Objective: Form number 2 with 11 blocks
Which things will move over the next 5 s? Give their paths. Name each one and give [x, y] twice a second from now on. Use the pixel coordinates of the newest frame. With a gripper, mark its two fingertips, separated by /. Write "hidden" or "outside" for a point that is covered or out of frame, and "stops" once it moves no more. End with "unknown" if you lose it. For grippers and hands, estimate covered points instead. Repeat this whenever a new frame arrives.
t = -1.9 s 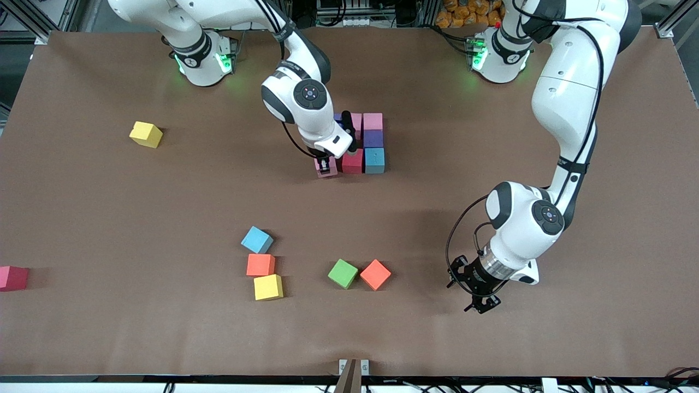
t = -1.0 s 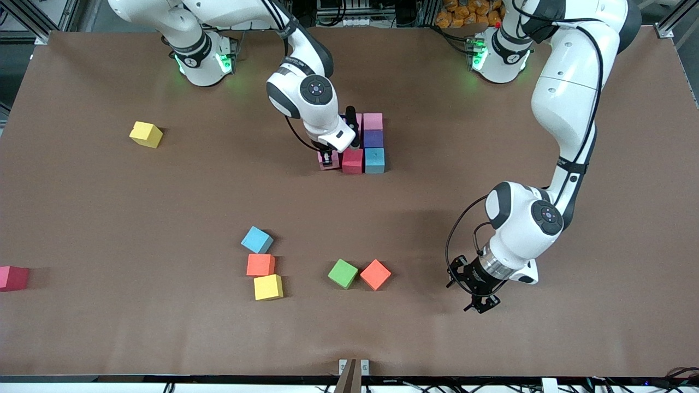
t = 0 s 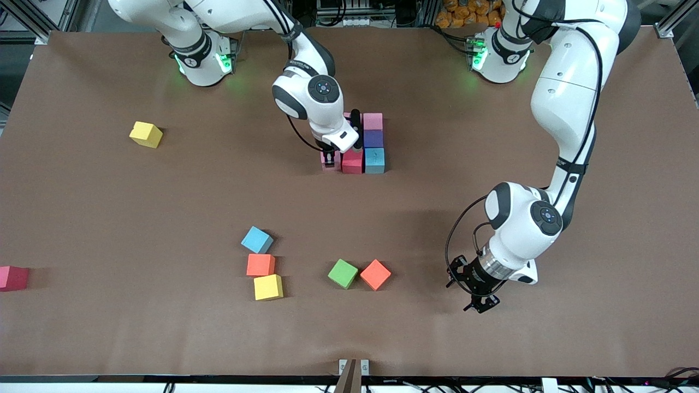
robot's left gripper: [466, 309]/[449, 288] [466, 309]/[449, 288] [466, 309]/[449, 288] [466, 309]/[449, 288] [465, 309]/[449, 288] [465, 309]/[449, 288] [465, 309]/[448, 288] [465, 309]/[448, 288] [465, 309]/[448, 288] [464, 309]/[447, 288] [439, 302]/[424, 280]
robot's right gripper: [329, 164]/[329, 150] [331, 164]/[330, 149] [332, 164]/[332, 150] [333, 165]/[332, 150] [333, 165]/[333, 150] [333, 166]/[333, 152] [332, 167]/[333, 152] [332, 170]/[333, 151] [332, 173]/[333, 148] [330, 173]/[331, 147] [317, 171]/[320, 144]

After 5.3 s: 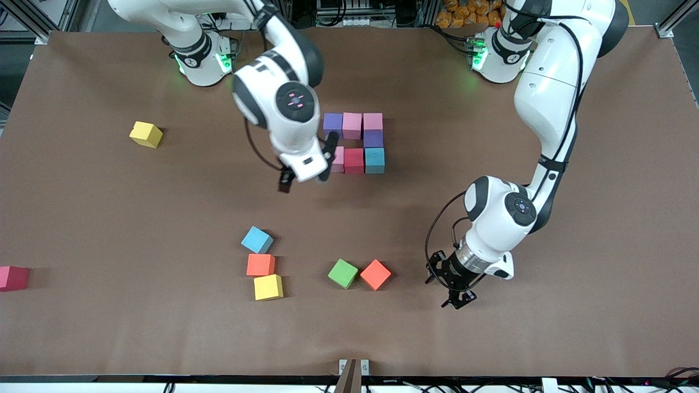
light blue cube: [257, 240] [257, 240] [257, 240] [257, 240] [257, 240] [257, 240] [257, 240] [258, 236] [261, 227] [269, 218] [284, 207]
robot's left gripper: [444, 306]/[429, 284] [450, 309]/[434, 288] [429, 304]/[416, 283] [477, 315]/[466, 292] [498, 302]/[493, 276] [495, 270]/[495, 244] [503, 246]/[512, 222] [518, 239]/[536, 220] [518, 240]/[536, 221] [527, 242]/[545, 223] [521, 242]/[539, 223]
robot's right gripper: [286, 186]/[294, 156] [250, 211]/[266, 182] [240, 229]/[259, 202] [244, 249]/[266, 227] [238, 255]/[259, 232] [241, 254]/[261, 231] [243, 253]/[260, 231] [247, 248]/[258, 235] [254, 227]/[264, 214] [253, 221]/[267, 210] [269, 206]/[285, 199]

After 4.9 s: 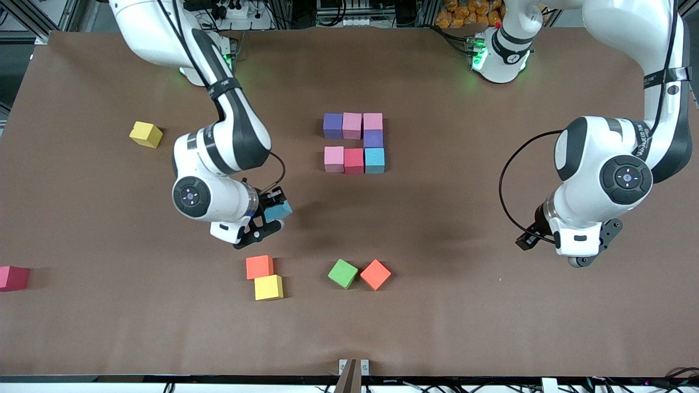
light blue cube: [277, 210] [300, 200] [321, 186] [328, 182] [330, 183] [330, 186] [332, 183] stops
robot's right gripper: [265, 209]/[281, 201] [286, 197]/[303, 193] [312, 181]/[330, 180] [323, 177]/[339, 177] stops

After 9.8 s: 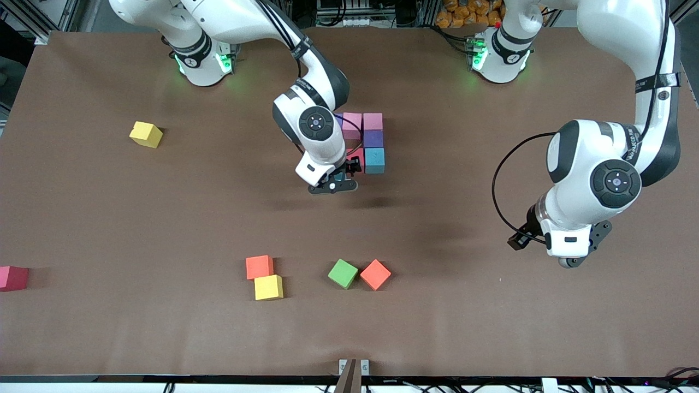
orange cube: [260, 266] [260, 266] [260, 266] [260, 266] [260, 266] [260, 266] [260, 266] [260, 265] [259, 261] [257, 250] [293, 223]
robot's right gripper: [324, 177]/[351, 174] [298, 206]/[326, 201] [249, 236]/[278, 234] [239, 260]/[269, 258] [237, 269]/[268, 264] [243, 276]/[273, 271] [242, 277]/[272, 271] [246, 275]/[272, 270] [253, 271]/[271, 267] [246, 255]/[265, 249] [281, 224]/[299, 222]

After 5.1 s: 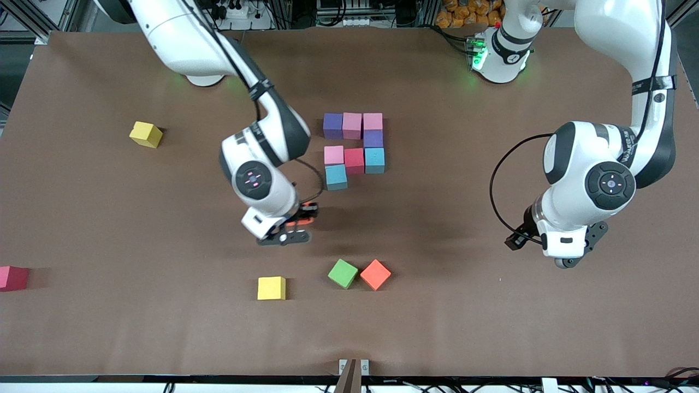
orange cube: [299, 218] [330, 205] [339, 205] [339, 206] [340, 206] hidden hidden hidden hidden hidden hidden
robot's left gripper: [511, 241]/[528, 223] [511, 241]/[528, 223] [510, 241]/[528, 223] [510, 241]/[528, 223] [510, 241]/[528, 223] [509, 241]/[526, 223] [508, 241]/[526, 223] [508, 241]/[525, 223] [504, 243]/[522, 224] [482, 259]/[497, 239] [463, 276]/[474, 254]
robot's right gripper: [289, 219]/[307, 217] [321, 205]/[339, 205] [328, 208]/[345, 207] [328, 212]/[345, 211] [328, 213]/[345, 211] [332, 208]/[348, 206] [330, 207]/[347, 204] [329, 206]/[346, 203] [328, 205]/[345, 202] stops

